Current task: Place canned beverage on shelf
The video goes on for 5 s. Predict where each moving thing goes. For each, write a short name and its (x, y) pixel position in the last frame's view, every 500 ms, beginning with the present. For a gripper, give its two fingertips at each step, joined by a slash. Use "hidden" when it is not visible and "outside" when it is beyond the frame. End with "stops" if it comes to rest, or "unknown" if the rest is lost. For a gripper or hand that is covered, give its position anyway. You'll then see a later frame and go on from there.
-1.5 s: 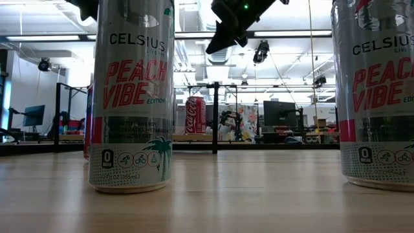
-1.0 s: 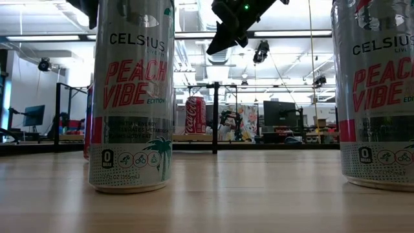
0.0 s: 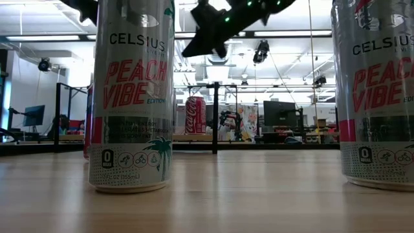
robot's left gripper: (152, 78)/(153, 78) (154, 82)/(154, 82) (153, 84)/(153, 84) (151, 88)/(151, 88) (150, 86)/(150, 86) (150, 88)/(150, 88) (151, 89)/(151, 89) (150, 89)/(150, 89) (150, 84)/(150, 84) (150, 85)/(150, 85) (148, 87)/(148, 88)
robot's right gripper: (184, 55)/(184, 55) (169, 69)/(169, 69) (166, 82)/(166, 82) (163, 85)/(163, 85) (166, 84)/(166, 84) (160, 80)/(160, 80) (161, 82)/(161, 82) (161, 83)/(162, 83) (163, 82)/(163, 82) (158, 85)/(158, 85) (163, 90)/(163, 90)

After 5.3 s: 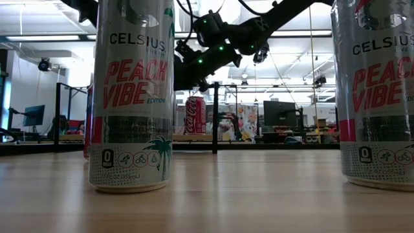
robot's left gripper: (150, 82)/(150, 82) (155, 73)/(155, 73) (152, 81)/(152, 81) (153, 78)/(153, 78) (148, 86)/(148, 86) (147, 89)/(147, 89) (146, 86)/(146, 86) (160, 75)/(160, 75) (156, 89)/(156, 89) (150, 80)/(150, 80) (144, 86)/(144, 86)
robot's right gripper: (164, 90)/(164, 90) (172, 81)/(172, 81) (173, 81)/(173, 81) (167, 80)/(167, 80) (161, 90)/(161, 90) (162, 89)/(162, 89) (164, 89)/(164, 89) (176, 79)/(176, 79) (175, 78)/(175, 78) (173, 80)/(173, 80) (161, 82)/(161, 82)

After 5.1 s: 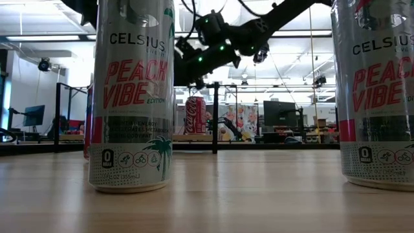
robot's left gripper: (146, 87)/(146, 87) (146, 90)/(146, 90) (147, 89)/(147, 89) (144, 79)/(144, 79) (148, 75)/(148, 75) (150, 80)/(150, 80) (148, 88)/(148, 88) (148, 85)/(148, 85) (146, 87)/(146, 87) (146, 87)/(146, 87) (149, 70)/(149, 70)
robot's right gripper: (160, 85)/(160, 85) (158, 89)/(158, 89) (162, 91)/(162, 91) (165, 90)/(165, 90) (164, 90)/(164, 90) (162, 87)/(162, 87) (158, 81)/(158, 81) (158, 84)/(158, 84) (157, 94)/(157, 94) (158, 94)/(158, 94) (161, 94)/(161, 94)

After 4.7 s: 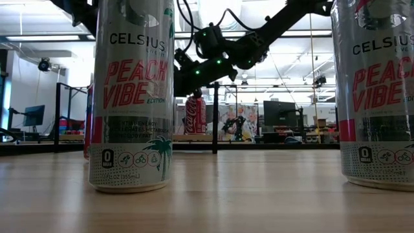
robot's left gripper: (146, 85)/(146, 85) (153, 70)/(153, 70) (151, 89)/(151, 89) (144, 92)/(144, 92) (149, 75)/(149, 75) (149, 88)/(149, 88) (145, 90)/(145, 90) (145, 96)/(145, 96) (142, 95)/(142, 95) (154, 59)/(154, 59) outside
robot's right gripper: (158, 95)/(158, 95) (168, 87)/(168, 87) (177, 72)/(177, 72) (177, 72)/(177, 72) (184, 65)/(184, 65) (187, 56)/(187, 56) (188, 58)/(188, 58) (191, 63)/(191, 63) (194, 66)/(194, 66) (208, 63)/(208, 63) (228, 7)/(228, 7)

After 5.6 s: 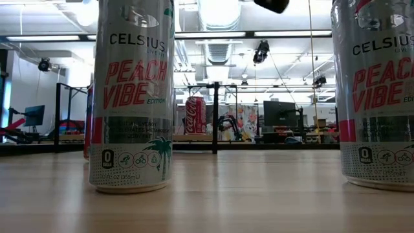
red soda can: (108, 118) (108, 118) (108, 118) (108, 118) (108, 118) (108, 118) (108, 118) (107, 103) (104, 74) (93, 70) (80, 72)
robot's left gripper: outside outside outside (99, 39)/(94, 29) (115, 53)/(111, 43) (120, 77)/(117, 70) (123, 93)/(122, 92) (126, 100)/(128, 102) (123, 61)/(126, 61) (89, 50)/(105, 48) (76, 63)/(96, 64)
robot's right gripper: outside (155, 12)/(155, 12) (135, 38)/(135, 38) (151, 32)/(151, 32) (154, 29)/(154, 29) (158, 37)/(158, 37) (159, 38)/(159, 38) (159, 38)/(159, 38) (177, 46)/(177, 46) (192, 43)/(192, 43) (191, 43)/(191, 43)

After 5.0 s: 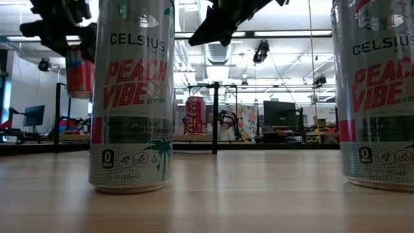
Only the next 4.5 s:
red soda can: (80, 72) (78, 84) (81, 92) (82, 98) (83, 101) hidden hidden hidden hidden hidden
robot's left gripper: (76, 63)/(96, 64) (73, 75)/(93, 77) (78, 80)/(97, 85) (77, 86)/(97, 91) (79, 88)/(98, 94) (80, 87)/(100, 93) (89, 54)/(106, 59) (119, 30)/(131, 24) (132, 25)/(144, 16) (140, 16)/(153, 4)
robot's right gripper: (191, 43)/(191, 43) (190, 41)/(190, 41) (189, 41)/(189, 41) (189, 41)/(189, 41) (189, 41)/(189, 41) (189, 41)/(189, 41) (188, 37)/(188, 37) (168, 19)/(168, 19) (161, 25)/(164, 30) (156, 19)/(166, 36)

